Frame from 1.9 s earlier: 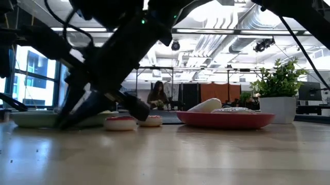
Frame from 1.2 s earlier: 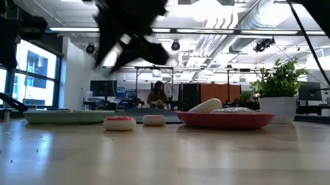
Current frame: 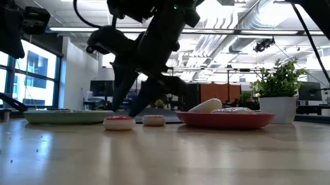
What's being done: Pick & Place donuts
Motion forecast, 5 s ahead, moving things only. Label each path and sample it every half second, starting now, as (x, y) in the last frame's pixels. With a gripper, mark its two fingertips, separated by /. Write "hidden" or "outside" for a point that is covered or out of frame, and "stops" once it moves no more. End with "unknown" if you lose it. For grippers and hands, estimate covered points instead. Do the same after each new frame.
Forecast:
red-frosted donut: (120, 123) (118, 124) (92, 101) (86, 96) (84, 108) (82, 113) stops
robot's left gripper: (19, 54)/(19, 54) (19, 55)/(19, 55) (25, 50)/(25, 50) (48, 12)/(48, 12) (46, 19)/(46, 19) (34, 27)/(34, 27) outside outside outside outside outside
robot's right gripper: (115, 112)/(130, 118) (118, 128)/(126, 129) (88, 85)/(90, 85) (79, 92)/(81, 93) (82, 105)/(88, 107) (89, 105)/(101, 108) (129, 85)/(136, 88) (161, 58)/(168, 69) (159, 58)/(168, 70) (156, 57)/(165, 68) (155, 59)/(165, 69)

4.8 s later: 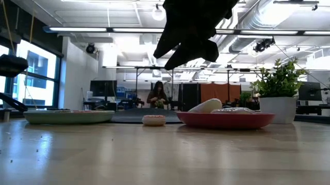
white donut with chocolate drizzle: hidden hidden (15, 84) (45, 53) (45, 31) (60, 8) (62, 1) (64, 12) (65, 14) (66, 12) (67, 10)
robot's left gripper: outside outside outside (40, 24)/(40, 24) (32, 13)/(32, 13) outside outside outside outside outside outside
robot's right gripper: (155, 57)/(165, 69) (154, 60)/(163, 70) (146, 50)/(156, 65) (119, 31)/(129, 55) (107, 31)/(116, 55) outside/(74, 16) outside/(75, 24) outside/(76, 23) outside/(74, 8) outside/(72, 6) outside/(70, 4)

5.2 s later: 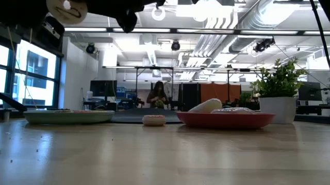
red-frosted donut: (81, 114) (81, 114) (81, 114) (81, 114) (81, 114) (79, 114) (69, 114) stops
pink-frosted donut: (154, 120) (154, 120) (154, 120) (154, 120) (154, 120) (154, 120) (154, 120) (154, 120) (150, 120) (145, 120) (141, 121)
white donut with chocolate drizzle: (67, 7) (76, 25) (73, 58) (65, 86) (65, 100) (65, 109) (52, 109) stops
pale green plate: (69, 117) (69, 117) (69, 117) (69, 117) (69, 117) (67, 117) (57, 117) stops
robot's left gripper: outside (72, 2)/outside outside outside outside outside outside outside outside outside outside
robot's right gripper: outside/(70, 3) (82, 25)/(84, 28) (76, 52)/(78, 55) (69, 87)/(72, 89) (61, 93)/(69, 100) (65, 92)/(76, 100) (58, 95)/(65, 101) (113, 91)/(120, 93) (158, 108)/(163, 109) (152, 115)/(157, 118) (144, 117)/(150, 120)

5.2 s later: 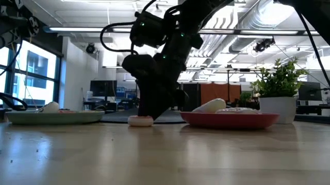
pink-frosted donut: (140, 121) (127, 110) (74, 77) (69, 95) (61, 109) stops
robot's right gripper: (140, 122)/(146, 125) (129, 114)/(129, 114) (75, 75)/(76, 76) (71, 95)/(72, 96) (60, 90)/(73, 98) (107, 66)/(118, 71) (156, 56)/(164, 63) (154, 53)/(163, 62) (155, 56)/(164, 64) (155, 57)/(163, 65) (146, 45)/(154, 57)

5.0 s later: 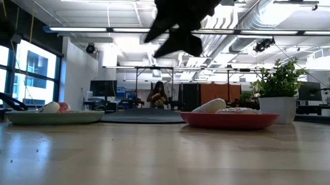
green-frosted donut: hidden hidden hidden hidden hidden hidden hidden (112, 20) (81, 34) (54, 65) (43, 98)
robot's right gripper: (146, 45)/(154, 57) outside outside outside outside outside outside outside (89, 36)/(90, 39) (49, 68)/(52, 72) (45, 88)/(51, 96)

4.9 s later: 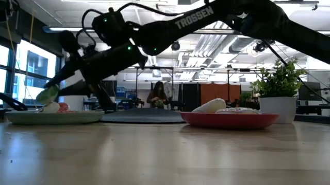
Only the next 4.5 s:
red-frosted donut: (67, 114) (61, 114) (59, 114) stops
pink-frosted donut: (62, 109) (54, 109) stops
white donut with chocolate drizzle: (49, 109) (42, 110) stops
green-frosted donut: (47, 95) (24, 110) (19, 113) stops
pale green plate: (55, 117) (46, 118) stops
robot's left gripper: outside outside outside outside outside (20, 84)/(4, 85) (18, 101)/(7, 102) (14, 105)/(4, 107) (7, 116)/outside (16, 116)/(15, 117)
robot's right gripper: (45, 86)/(50, 92) (35, 79)/(46, 95) (50, 47)/(60, 59) (96, 61)/(105, 66) (128, 54)/(134, 56) (147, 37)/(154, 44) (151, 45)/(158, 51) stops

